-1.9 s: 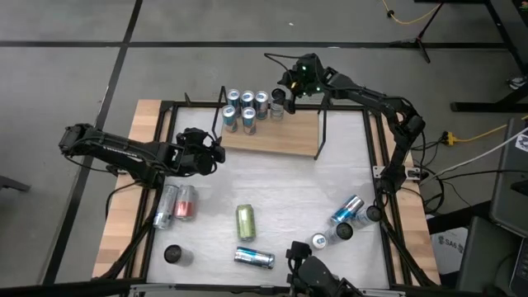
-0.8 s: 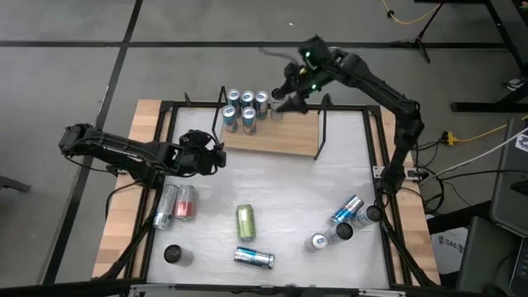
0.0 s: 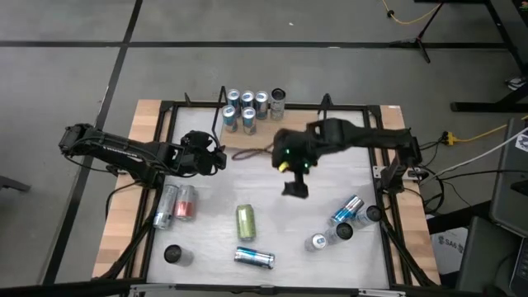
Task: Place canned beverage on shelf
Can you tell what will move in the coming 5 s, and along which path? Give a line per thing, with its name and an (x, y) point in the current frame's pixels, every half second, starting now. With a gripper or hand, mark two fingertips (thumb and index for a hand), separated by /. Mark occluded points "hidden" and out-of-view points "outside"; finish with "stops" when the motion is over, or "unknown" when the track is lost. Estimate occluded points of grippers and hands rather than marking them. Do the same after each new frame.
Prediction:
robot's right gripper: (283, 193)/(282, 172) (309, 210)/(320, 189) (324, 232)/(342, 218) (333, 233)/(354, 222) (333, 231)/(354, 222) (330, 233)/(352, 223) (329, 234)/(350, 224) (333, 238)/(353, 227) (331, 235)/(353, 227) (330, 238)/(350, 231) (332, 237)/(345, 232)

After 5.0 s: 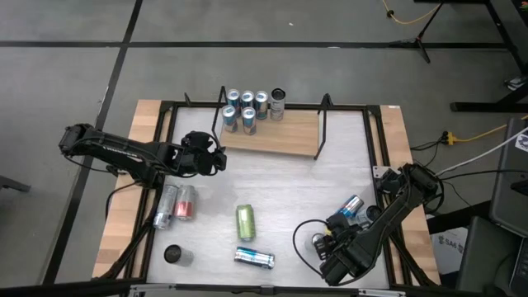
blue and silver slim can: (347, 210) (347, 210) (342, 205) hidden (336, 198) (335, 197) (336, 199) (338, 201) stops
human hand: outside outside outside outside outside (337, 295)/(338, 284) (337, 293)/(336, 279) (337, 288)/(332, 272) (336, 284)/(329, 266) stops
robot's right gripper: (332, 237)/(345, 232) (330, 230)/(343, 225) (323, 218)/(335, 210) (314, 187)/(322, 175) (297, 153)/(300, 139) (299, 122)/(301, 109) (303, 111)/(304, 99) (298, 112)/(298, 100) stops

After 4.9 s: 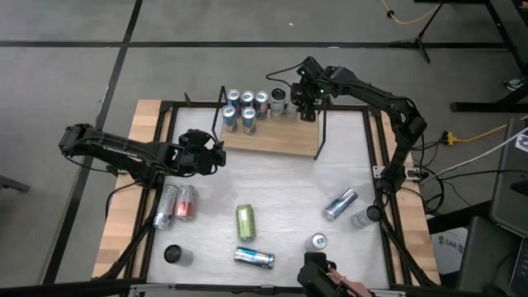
human hand: (337, 285)/(330, 267) (336, 284)/(329, 265) (337, 284)/(329, 263) (343, 285)/(333, 259) (348, 292)/(349, 276) outside outside outside outside outside outside
robot's left gripper: (212, 137)/(224, 142) (212, 137)/(224, 142) (212, 137)/(224, 142) (212, 137)/(224, 142) (212, 137)/(224, 142) (225, 145)/(235, 153) (241, 159)/(246, 170) (241, 165)/(245, 177) stops
robot's right gripper: (298, 111)/(299, 100) (298, 110)/(299, 99) (297, 111)/(298, 96) (299, 107)/(301, 91) (307, 104)/(311, 88) (299, 135)/(303, 119) (301, 182)/(304, 162) (327, 205)/(339, 190) (354, 220)/(369, 208) (362, 226)/(378, 216) (364, 221)/(381, 211)

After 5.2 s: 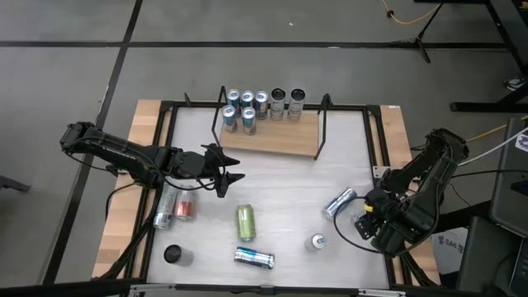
silver can with black lid: (366, 217) (366, 217) (366, 217) (366, 217) (366, 217) (366, 217) (366, 217) (366, 219) (365, 220) (352, 213) (329, 195)
robot's right gripper: (364, 220)/(380, 211) (365, 217)/(382, 208) (362, 220)/(378, 211) (361, 220)/(377, 209) (361, 217)/(376, 206) (365, 218)/(380, 207) (366, 220)/(381, 208) (365, 224)/(380, 212) (366, 225)/(379, 215) (357, 222)/(368, 213) (332, 197)/(340, 185)

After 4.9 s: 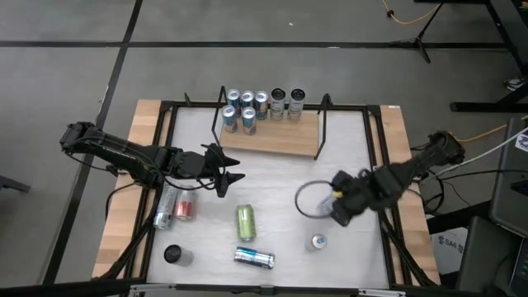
silver can with black lid: (336, 202) (304, 166) (309, 126) (311, 118) (313, 111) (313, 109) (313, 109) (312, 108) (311, 108) (313, 106) hidden
blue and silver slim can: (337, 200) (331, 193) (328, 188) (328, 189) (328, 189) (330, 191) (332, 195) (335, 198) (338, 201) (341, 204) (344, 208)
human hand: outside outside outside outside (357, 294)/(354, 276) (356, 289)/(354, 271) (356, 288)/(353, 270) (354, 282)/(352, 267) (353, 280)/(352, 265) (361, 290)/(356, 264) outside
robot's left gripper: (241, 163)/(245, 175) (241, 162)/(245, 175) (238, 154)/(245, 165) (238, 152)/(244, 164) (237, 146)/(244, 156) (237, 144)/(244, 155) (237, 144)/(244, 155) (237, 144)/(244, 155) (237, 144)/(244, 155) (236, 147)/(244, 155) (236, 155)/(242, 162)
robot's right gripper: (337, 206)/(346, 194) (313, 165)/(318, 151) (312, 128)/(314, 114) (315, 114)/(316, 101) (317, 112)/(317, 100) (317, 110)/(318, 98) (317, 110)/(317, 98) (317, 111)/(317, 98) (315, 109)/(316, 93) (319, 107)/(320, 90) (321, 104)/(322, 86)

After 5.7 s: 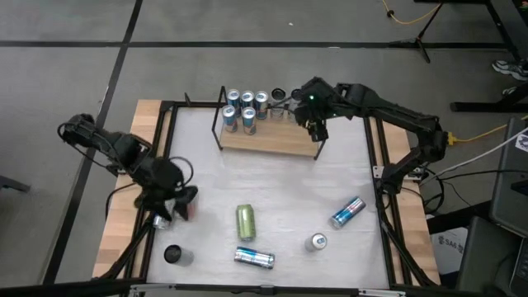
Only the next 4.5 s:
robot's left gripper: (173, 220)/(188, 219) (151, 246)/(169, 247) (148, 250)/(166, 252) (148, 250)/(166, 252) (158, 251)/(182, 253) (167, 251)/(191, 250) (161, 262)/(185, 265) (163, 258)/(187, 260) (169, 254)/(192, 259) (171, 254)/(189, 257)

